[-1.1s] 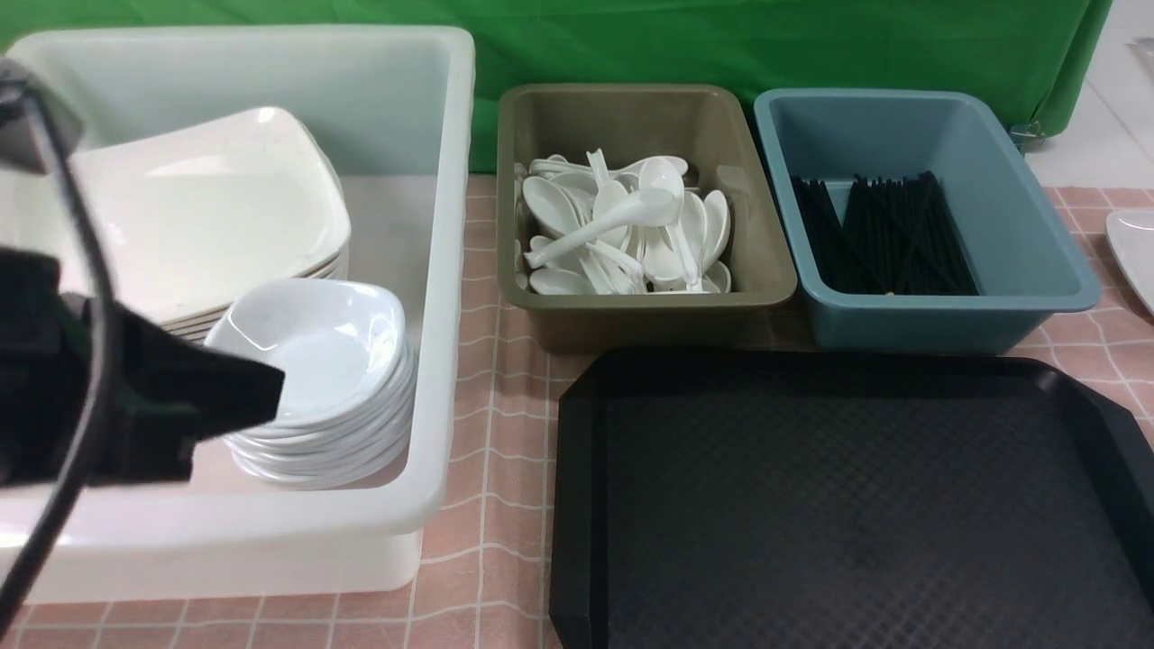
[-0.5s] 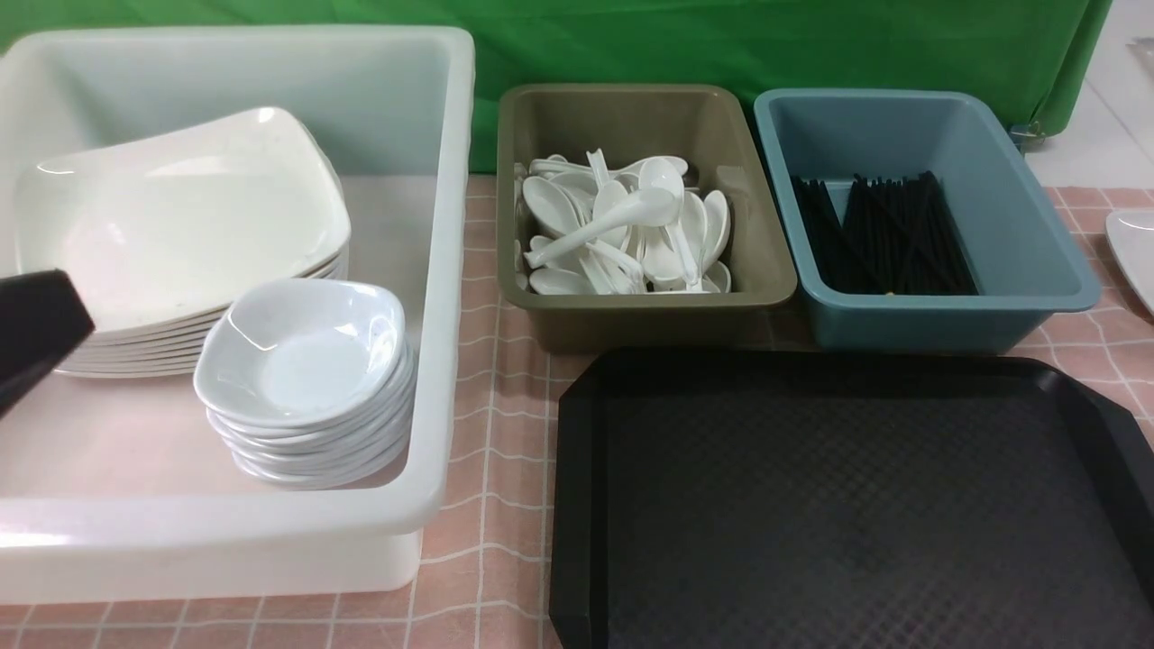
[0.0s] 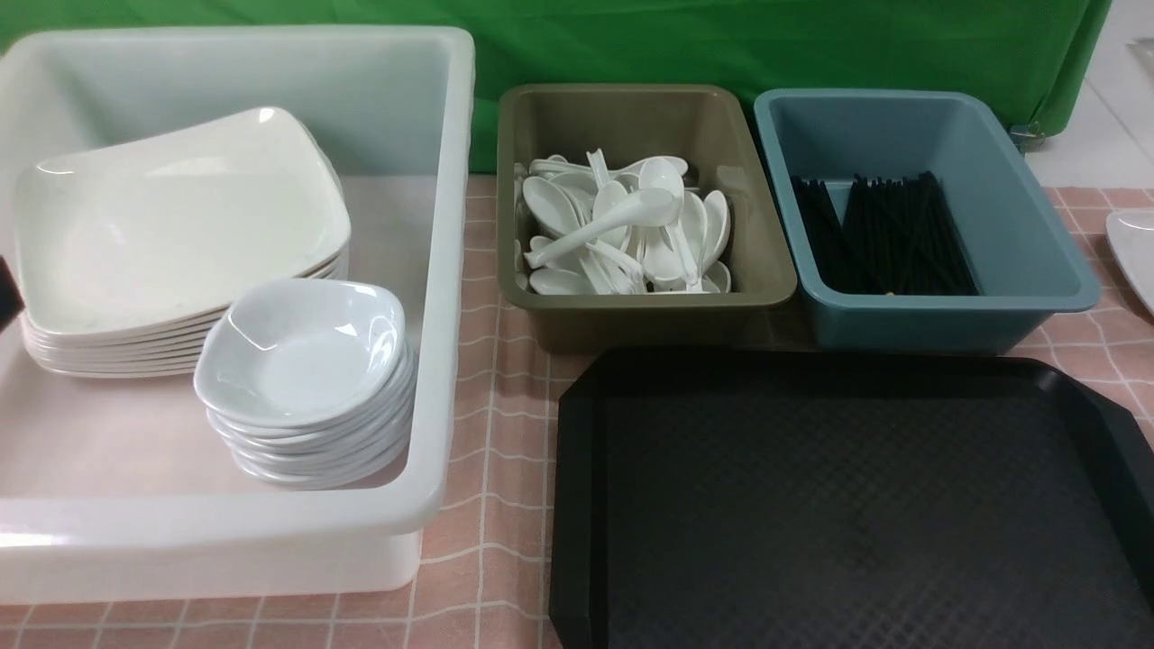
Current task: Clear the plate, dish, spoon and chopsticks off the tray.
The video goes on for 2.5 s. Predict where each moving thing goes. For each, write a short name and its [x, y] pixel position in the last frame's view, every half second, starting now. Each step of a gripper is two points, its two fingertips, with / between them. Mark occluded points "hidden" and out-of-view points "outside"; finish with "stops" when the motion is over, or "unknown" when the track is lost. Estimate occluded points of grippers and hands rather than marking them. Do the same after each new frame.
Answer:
robot's left gripper: outside outside outside outside/[1, 566] stops

